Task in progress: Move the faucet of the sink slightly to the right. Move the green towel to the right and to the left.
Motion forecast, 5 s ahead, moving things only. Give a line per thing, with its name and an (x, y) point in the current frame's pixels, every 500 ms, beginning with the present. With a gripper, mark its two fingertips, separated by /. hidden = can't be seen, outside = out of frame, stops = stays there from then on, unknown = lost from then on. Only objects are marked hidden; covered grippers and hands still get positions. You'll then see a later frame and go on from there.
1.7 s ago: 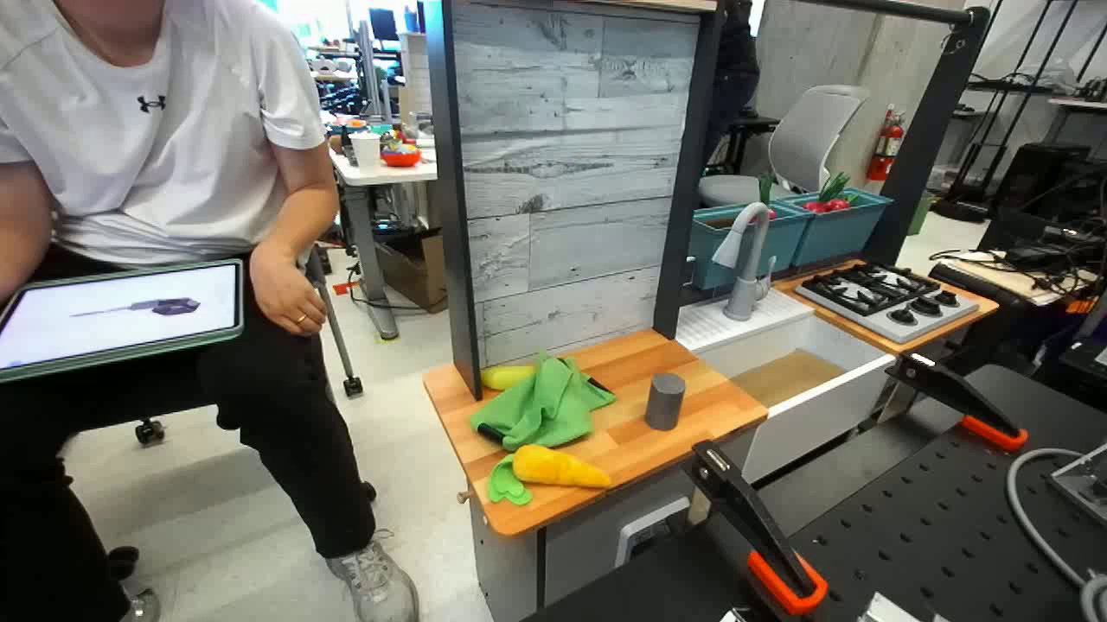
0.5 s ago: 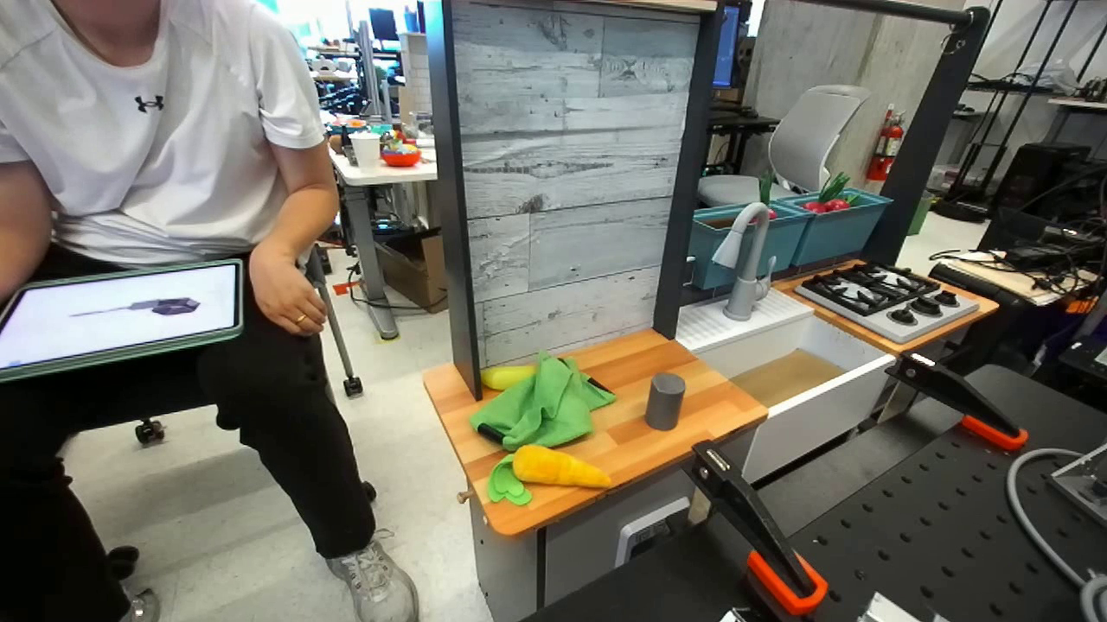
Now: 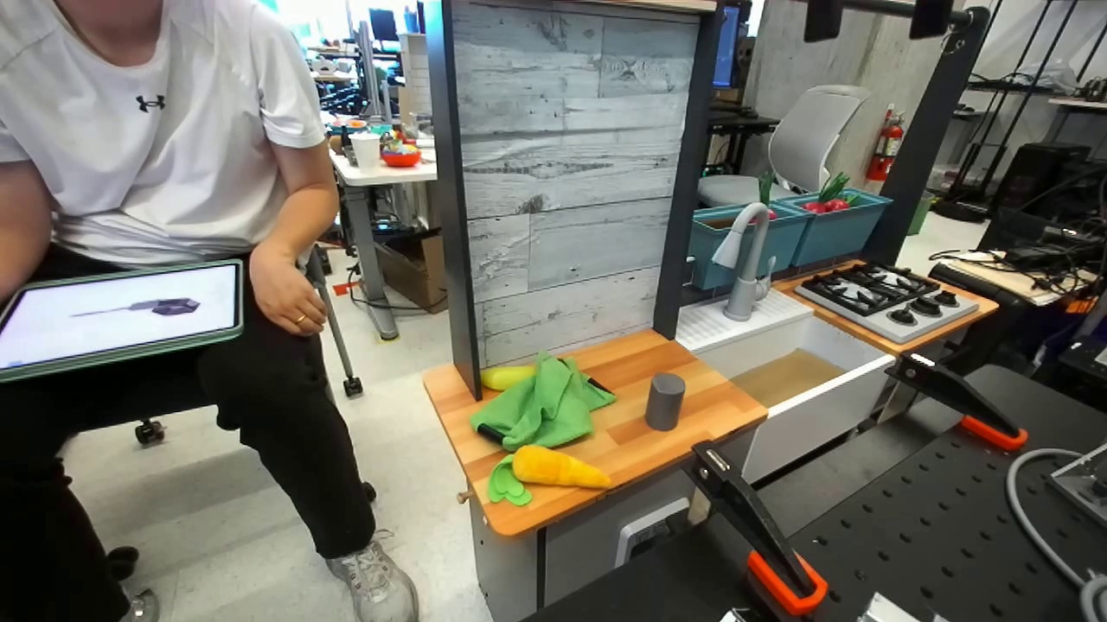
gripper: (927, 39)/(831, 43) (913, 117)/(828, 117) (883, 169)/(806, 165) (865, 204)/(793, 194) (811, 223)/(748, 207) (790, 226)/(732, 210) (778, 235)/(724, 219) (760, 242)/(734, 234) (753, 241)/(738, 237) (769, 245)/(754, 242) (784, 247)/(769, 244)

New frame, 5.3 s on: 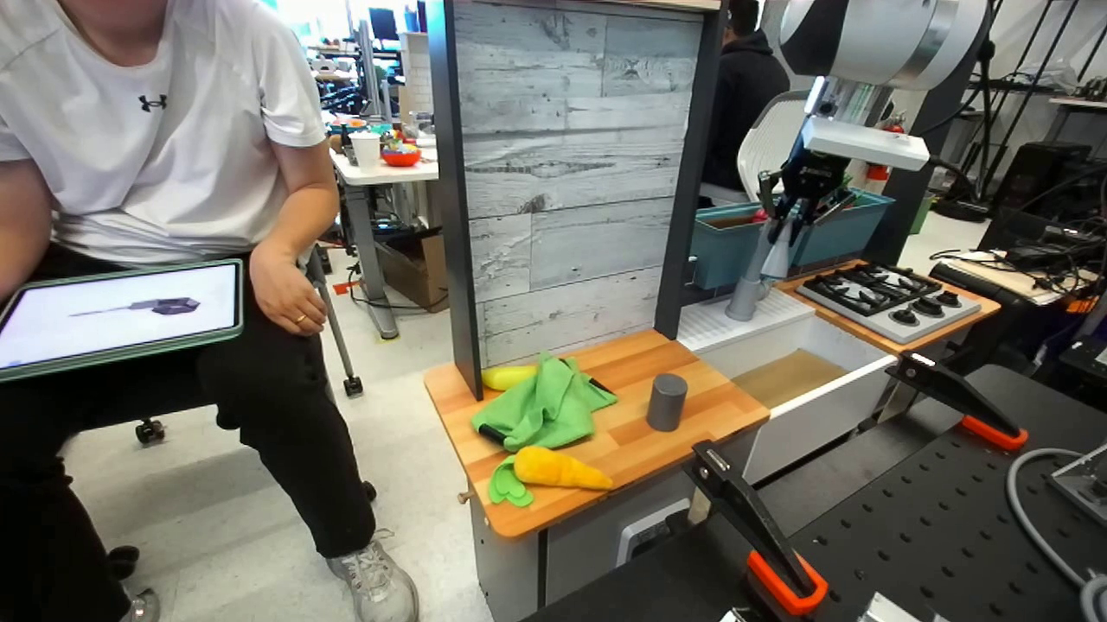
gripper: (789, 247)/(774, 244) (817, 248)/(792, 244) (951, 234)/(886, 231) (957, 225)/(889, 221) (847, 216)/(783, 214) (734, 251)/(672, 252) (675, 313)/(614, 320) (628, 343)/(568, 351) (594, 359)/(535, 367) (569, 373)/(538, 378) (553, 374)/(551, 374)

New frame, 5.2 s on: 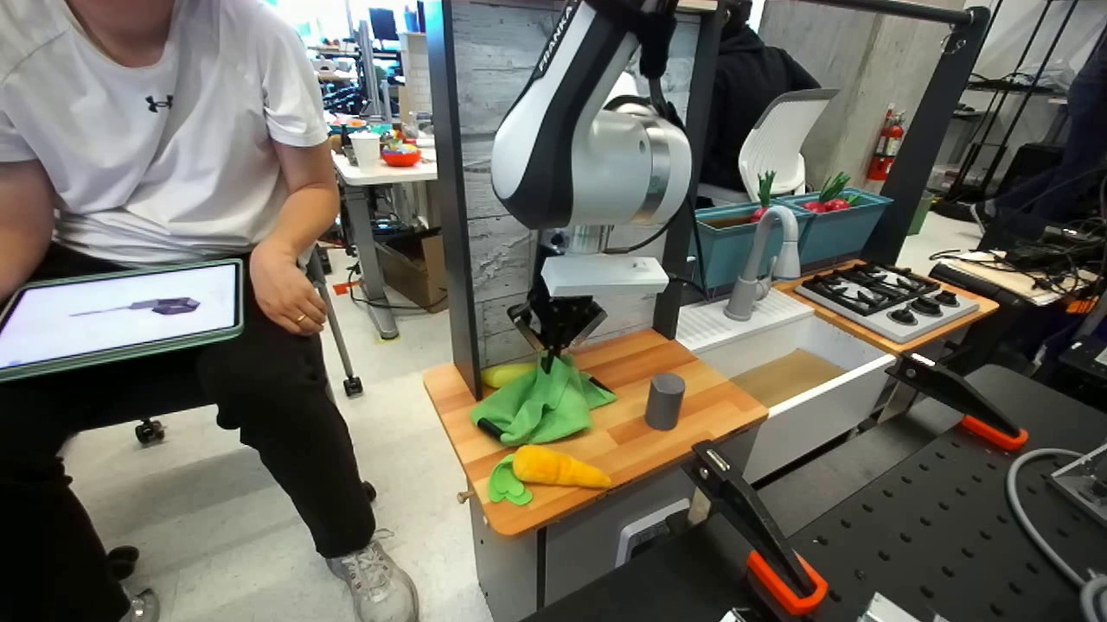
green towel: (543, 404) (560, 384) (593, 360) (622, 362) (621, 380) (621, 380) (621, 380) (619, 378) (614, 374) (609, 370) (605, 370)
gripper: (552, 370)/(550, 371) (559, 342)/(557, 343) (606, 316)/(603, 316) (637, 295)/(632, 296) (660, 297)/(622, 301) (687, 297)/(628, 304) (696, 326)/(637, 336) (703, 358)/(647, 372) (696, 354)/(643, 369) (678, 352)/(628, 368) (664, 366)/(618, 382)

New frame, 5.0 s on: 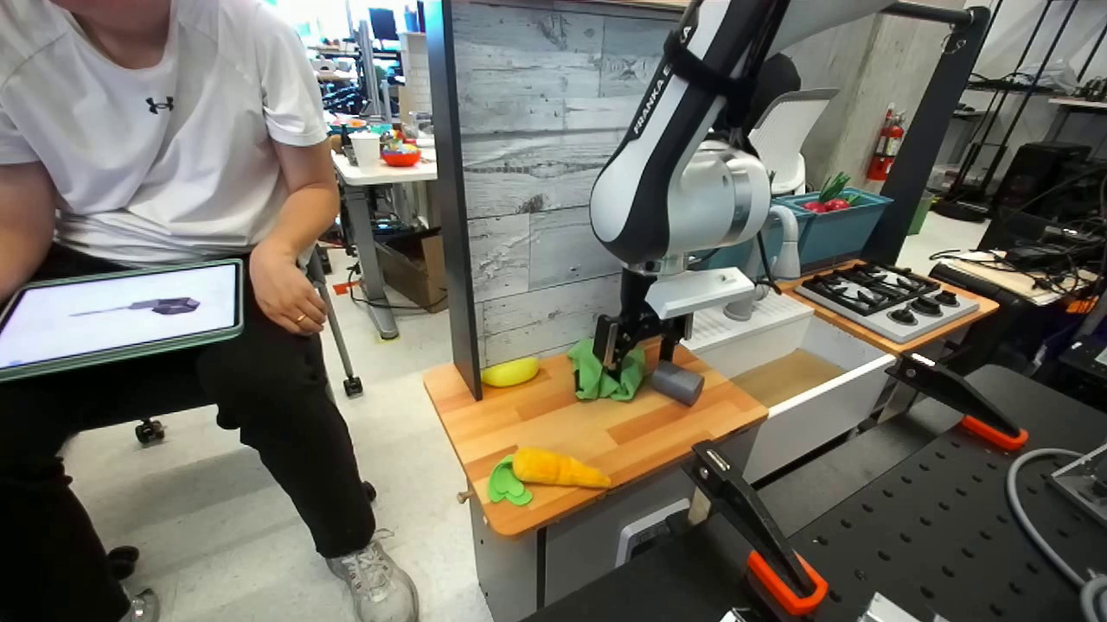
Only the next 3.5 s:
green towel: (605, 370) (597, 373) (574, 380) (551, 393) (533, 406) (524, 406) stops
gray cylinder: (676, 384) (693, 366) (707, 349) (730, 378) stops
gripper: (664, 366)/(618, 382) (645, 372)/(600, 391) (619, 380)/(575, 403) (597, 387)/(553, 414) (578, 395)/(534, 426) (567, 398)/(524, 431) (558, 375)/(512, 406) (571, 321)/(520, 347)

